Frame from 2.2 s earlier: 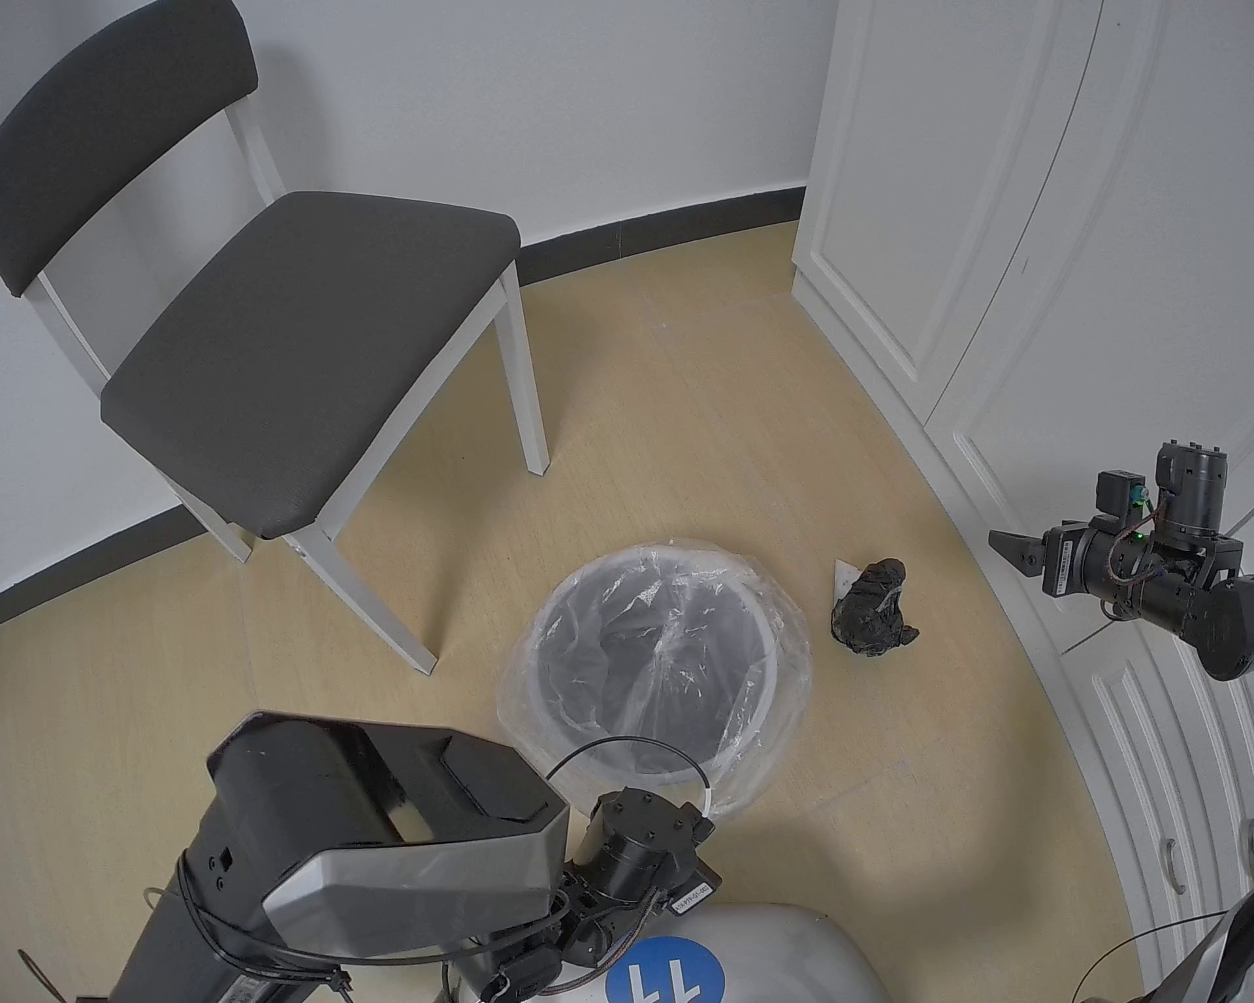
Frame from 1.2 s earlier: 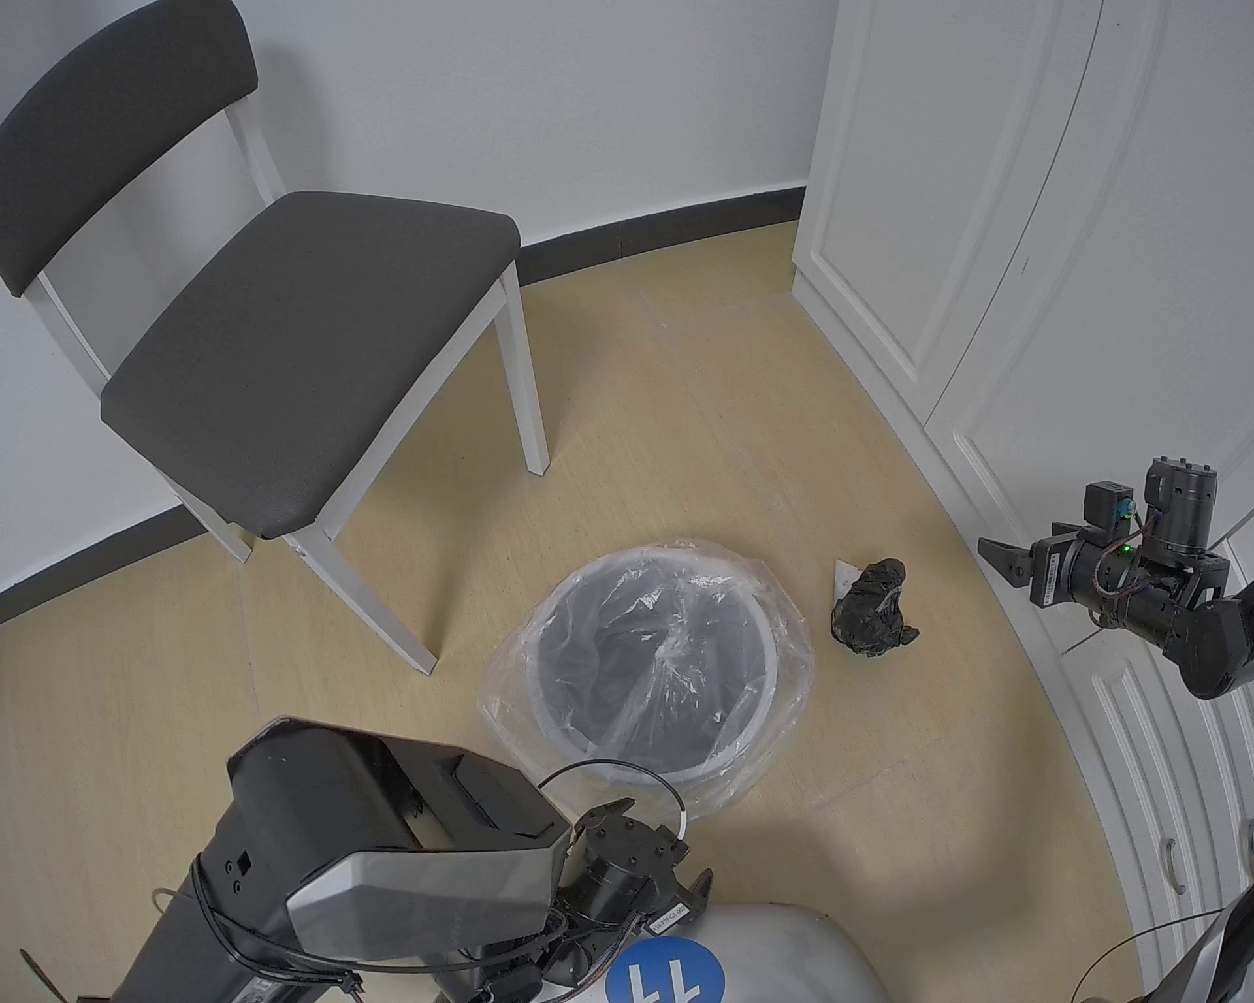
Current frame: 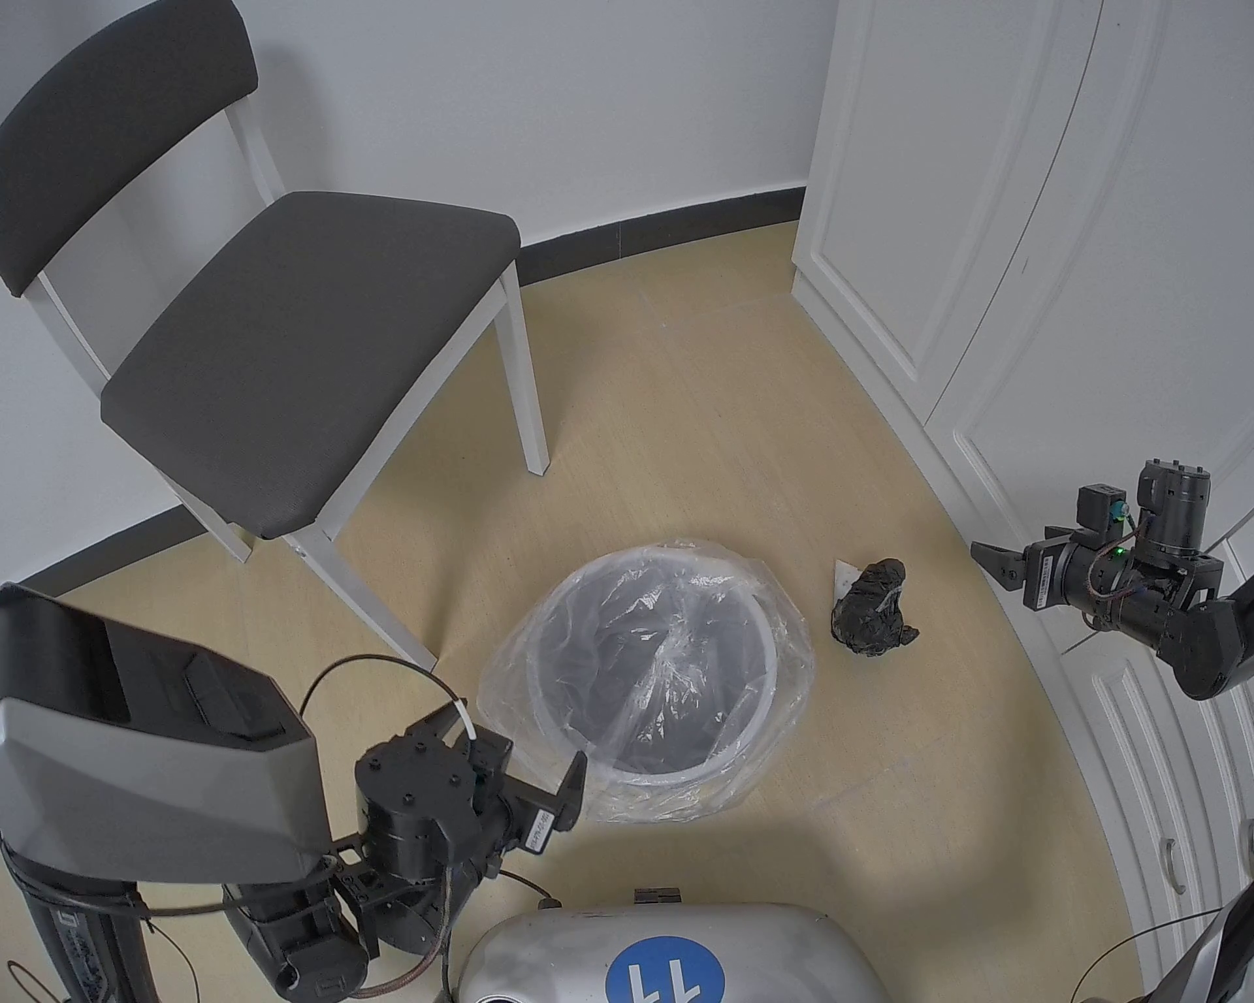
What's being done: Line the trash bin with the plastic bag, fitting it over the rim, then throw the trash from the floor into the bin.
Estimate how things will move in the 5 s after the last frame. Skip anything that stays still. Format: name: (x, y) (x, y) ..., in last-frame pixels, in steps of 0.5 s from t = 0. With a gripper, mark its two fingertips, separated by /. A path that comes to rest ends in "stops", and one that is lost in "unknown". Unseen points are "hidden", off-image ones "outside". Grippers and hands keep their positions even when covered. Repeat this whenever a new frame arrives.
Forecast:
robot's left gripper: (464, 711)/(576, 761) (405, 695)/(513, 719) (433, 705)/(526, 721) (410, 714)/(499, 726) (392, 699)/(485, 708) (427, 687)/(517, 702) (444, 643)/(525, 659) (419, 672)/(504, 688) (410, 694)/(499, 711) (423, 702)/(514, 718) (426, 711)/(517, 726)
robot's right gripper: (977, 548)/(1047, 533) (963, 558)/(1033, 542) (954, 567)/(1024, 551) (949, 567)/(1019, 551) (918, 592)/(988, 575) (909, 605)/(980, 587) (913, 600)/(984, 583) (873, 610)/(937, 607) (825, 661)/(884, 661) (786, 666)/(844, 672) (755, 677)/(814, 677)

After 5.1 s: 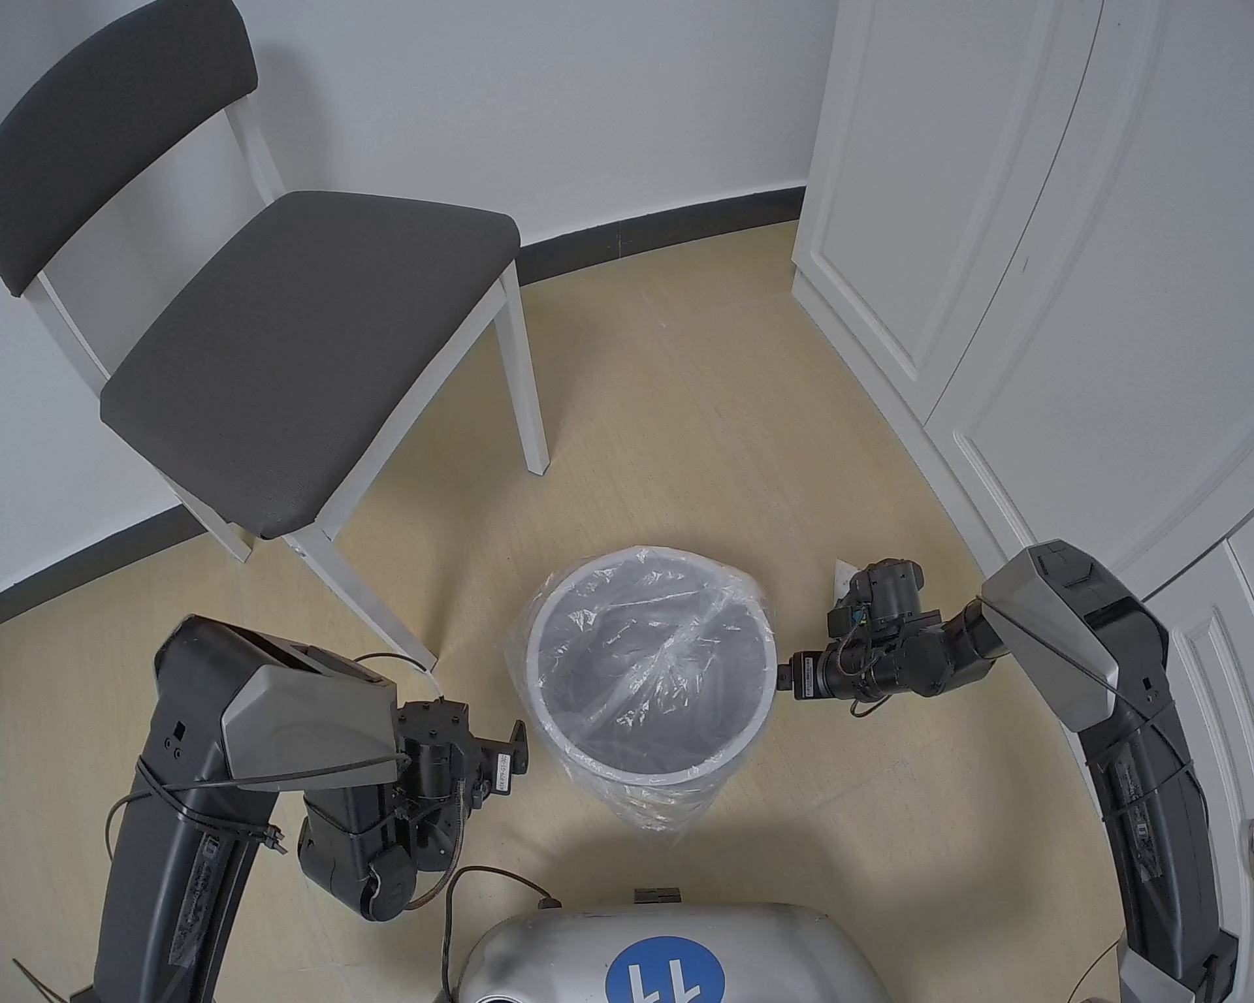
robot's left gripper: (426, 713)/(516, 729) (422, 721)/(510, 735) (415, 722)/(502, 733) (414, 723)/(501, 733) (414, 724)/(501, 733) (413, 724)/(500, 733) (413, 724)/(500, 733) (413, 724)/(500, 733) (413, 725)/(500, 733) (405, 738)/(493, 752) (413, 688)/(505, 702)
robot's right gripper: (755, 683)/(814, 682) (762, 679)/(821, 672) (811, 609)/(868, 601) (761, 619)/(821, 620) (752, 646)/(814, 646) (770, 610)/(835, 608) (792, 637)/(855, 630) (750, 686)/(815, 676) (728, 625)/(792, 630) (738, 677)/(798, 670) (783, 643)/(832, 635)

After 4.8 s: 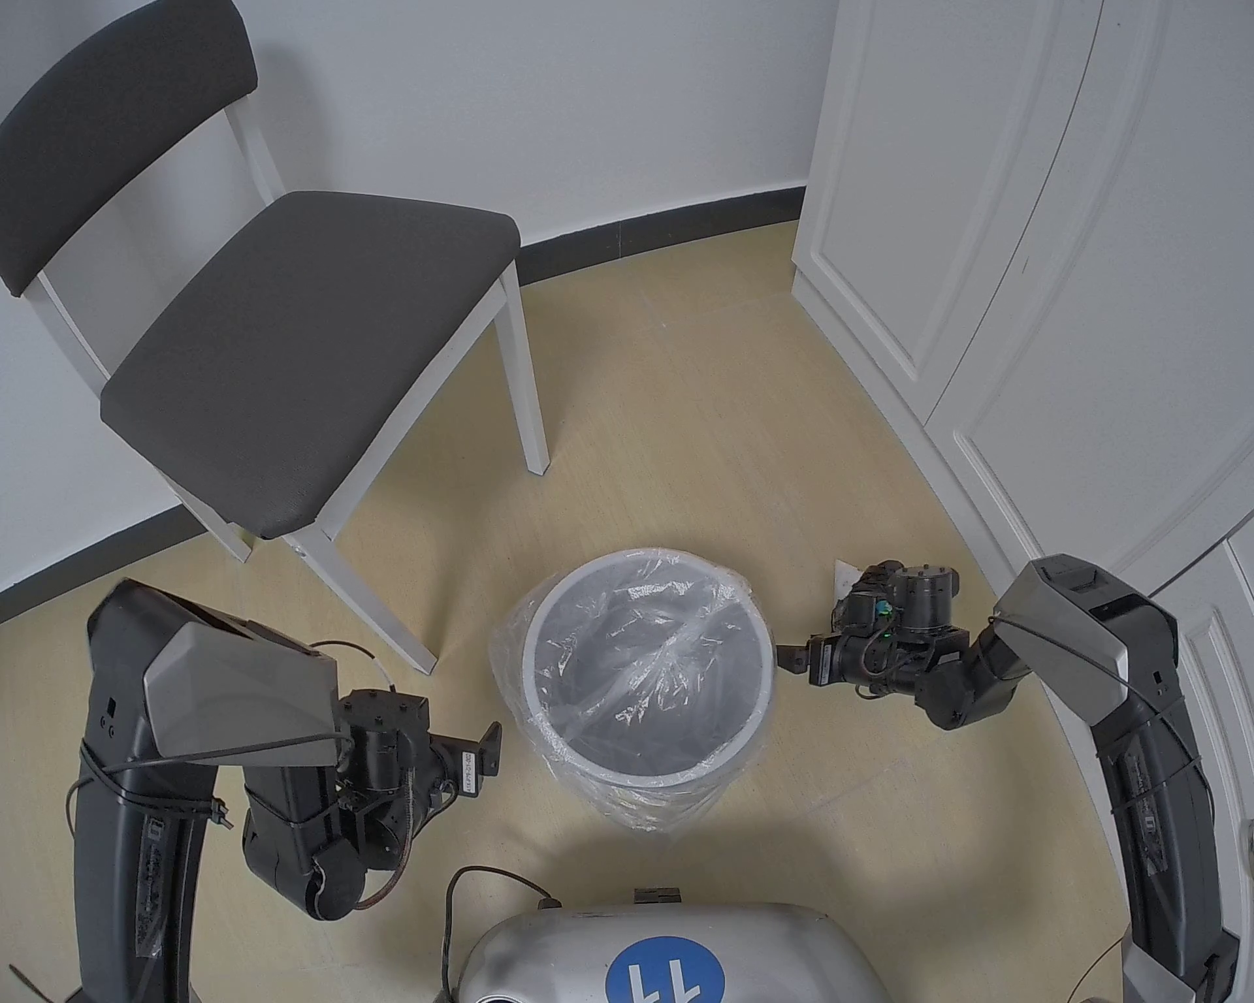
robot's left gripper: (402, 715)/(494, 731) (437, 674)/(527, 691) (452, 667)/(531, 688) (435, 624)/(509, 646) (405, 629)/(487, 654) (334, 613)/(430, 634) (268, 635)/(377, 656) (205, 598)/(324, 621) (198, 581)/(320, 611) (255, 619)/(379, 654) (269, 629)/(393, 666)
robot's right gripper: (762, 650)/(814, 640) (797, 632)/(845, 627) (805, 628)/(852, 623) (804, 631)/(851, 626) (809, 614)/(857, 610) (873, 551)/(939, 554) (937, 584)/(1019, 574) (999, 587)/(1085, 572) (964, 542)/(1046, 533) (890, 576)/(962, 574) (857, 591)/(924, 595)

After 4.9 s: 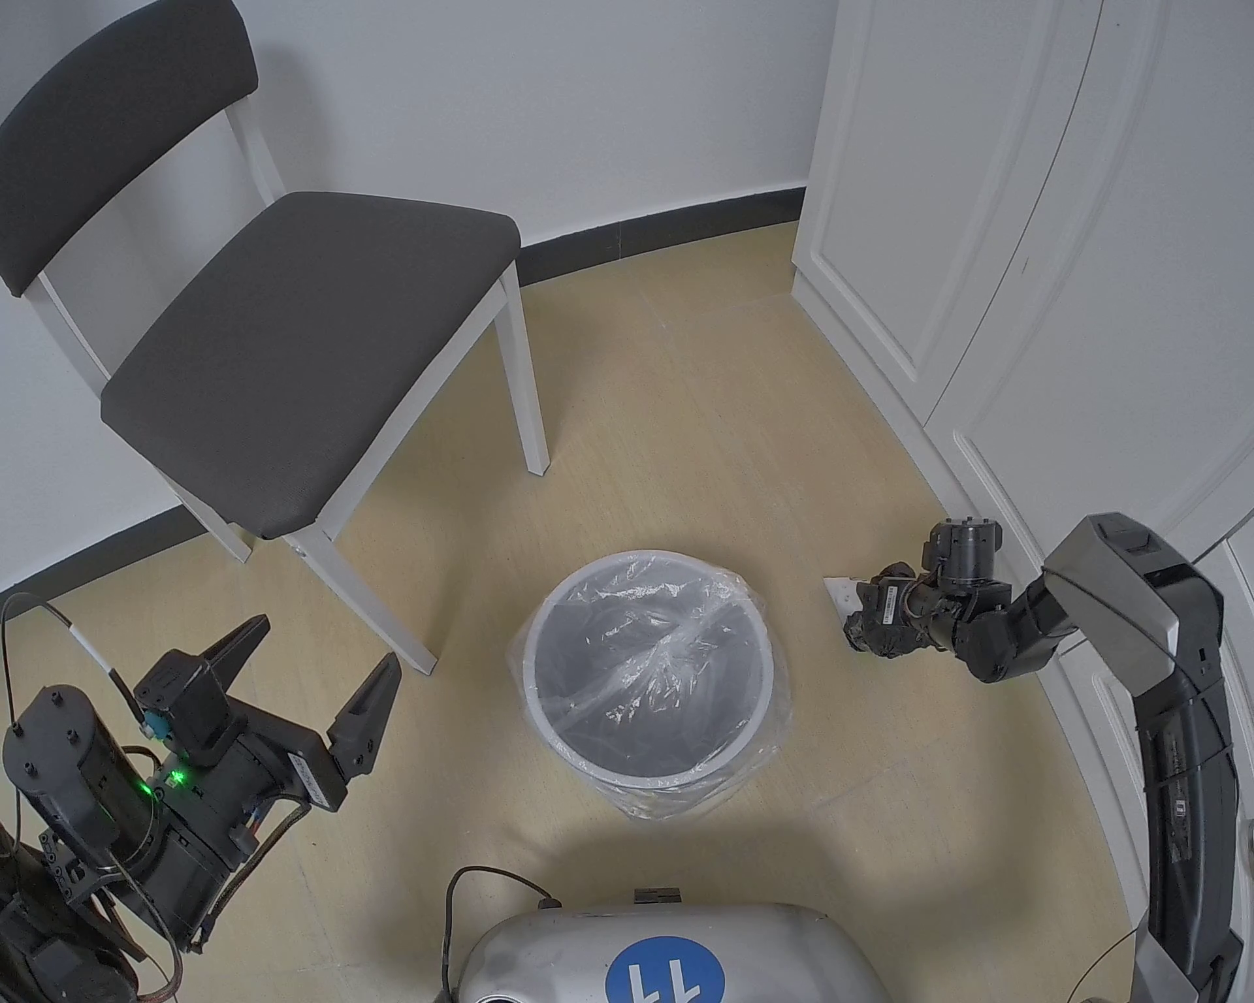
crumpled black plastic bag: (891, 613) (887, 624) (883, 636) (895, 644) (974, 585) (991, 537) (861, 573) (698, 629) (667, 683) (663, 698) (664, 706)
white printed wrapper: (856, 599) (859, 603) (861, 607) (875, 611) (944, 544) (952, 461) (820, 491) (656, 549) (637, 618) (642, 633) (654, 647)
robot's left gripper: (268, 628)/(392, 665) (272, 633)/(396, 670) (272, 634)/(396, 671) (268, 627)/(393, 667) (221, 595)/(347, 634) (187, 570)/(313, 610) stops
robot's right gripper: (863, 588)/(931, 590) (840, 581)/(900, 597) (860, 607)/(876, 611) (884, 622)/(888, 622) (959, 546)/(964, 546) (998, 444)/(1005, 443) (840, 449)/(846, 454) (687, 565)/(694, 570) (666, 635)/(672, 639) (665, 661)/(671, 665) (654, 643)/(686, 665)

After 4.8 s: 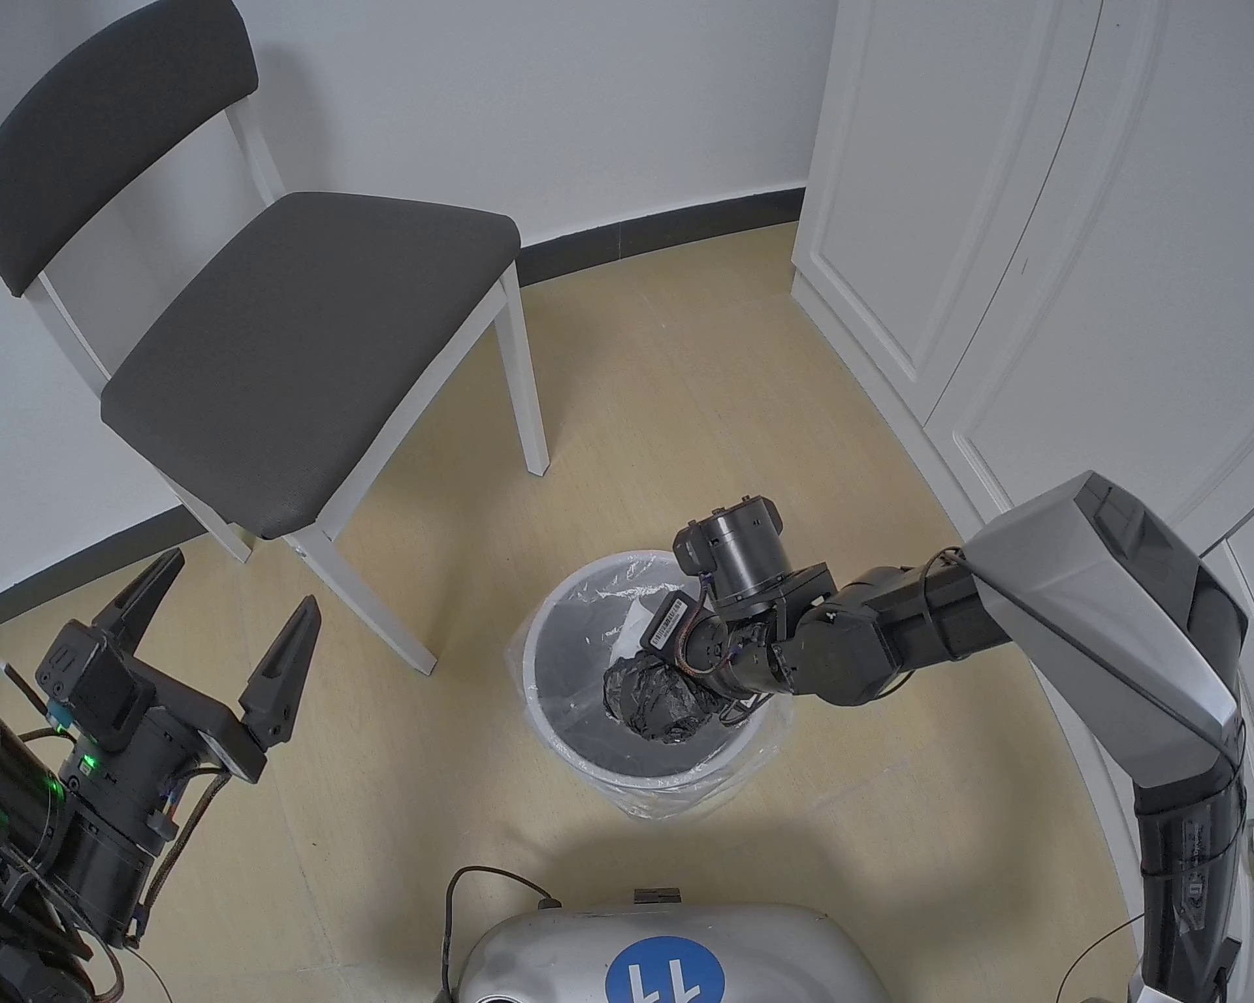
crumpled black plastic bag: (660, 695) (670, 723) stops
white printed wrapper: (645, 633) (668, 668) stops
robot's left gripper: (183, 562)/(312, 609) (181, 561)/(310, 608) (180, 561)/(309, 607) (179, 560)/(308, 607) (168, 553)/(297, 600) (35, 455)/(155, 474) outside outside outside outside outside
robot's right gripper: (666, 652)/(672, 656) (631, 626)/(709, 680) (639, 595)/(724, 649) (726, 681)/(832, 660) (834, 619)/(939, 567) (944, 455)/(1053, 435) (1132, 425)/(1221, 427) outside outside outside outside

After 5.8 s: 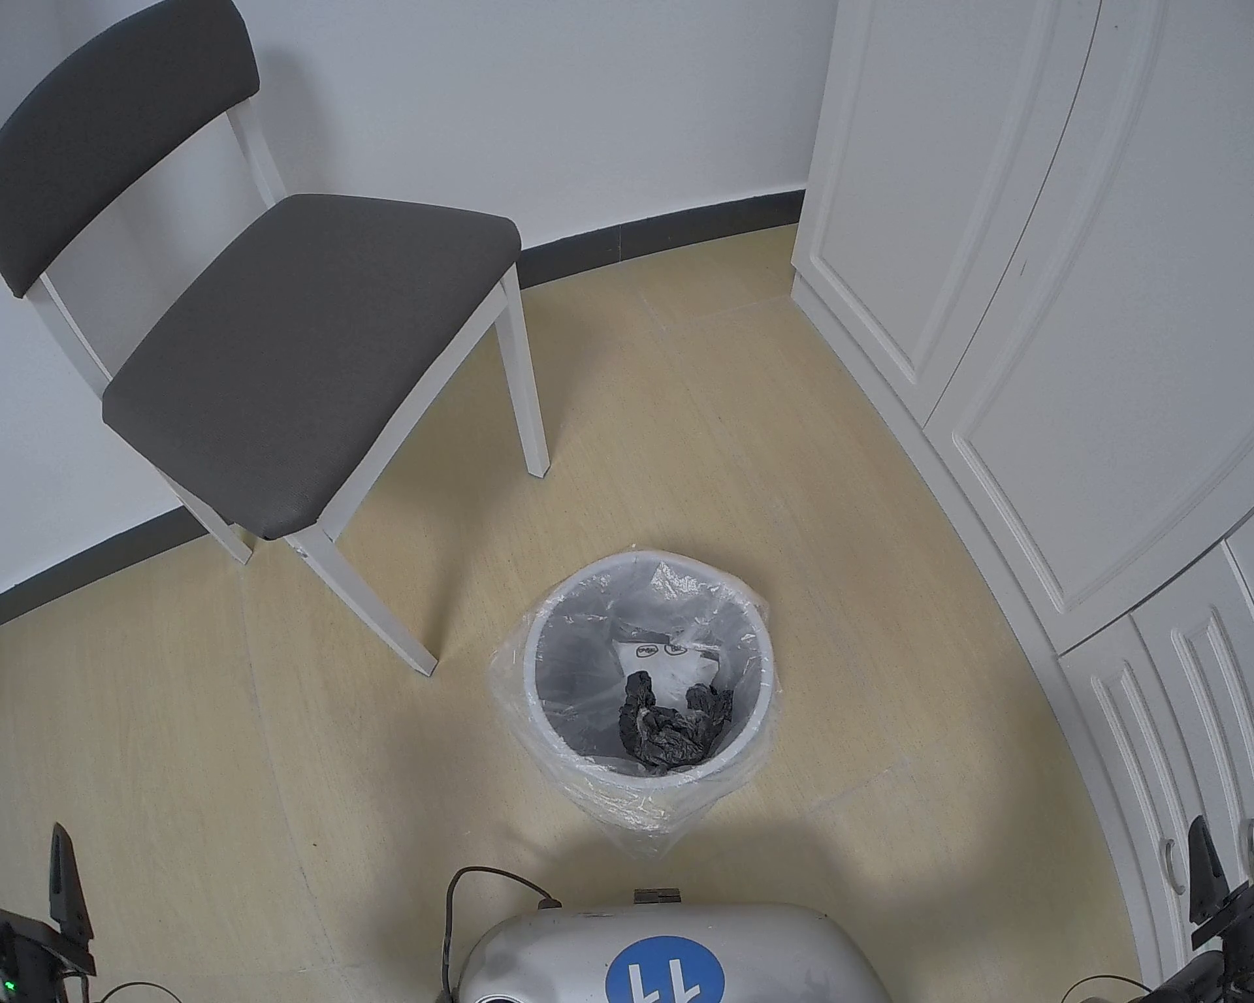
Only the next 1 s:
robot's left gripper: outside/(62, 829) (15, 826)/(95, 848) (47, 836)/(132, 875)
robot's right gripper: (1200, 820)/outside (1170, 852)/(1235, 808) (1169, 852)/(1235, 809)

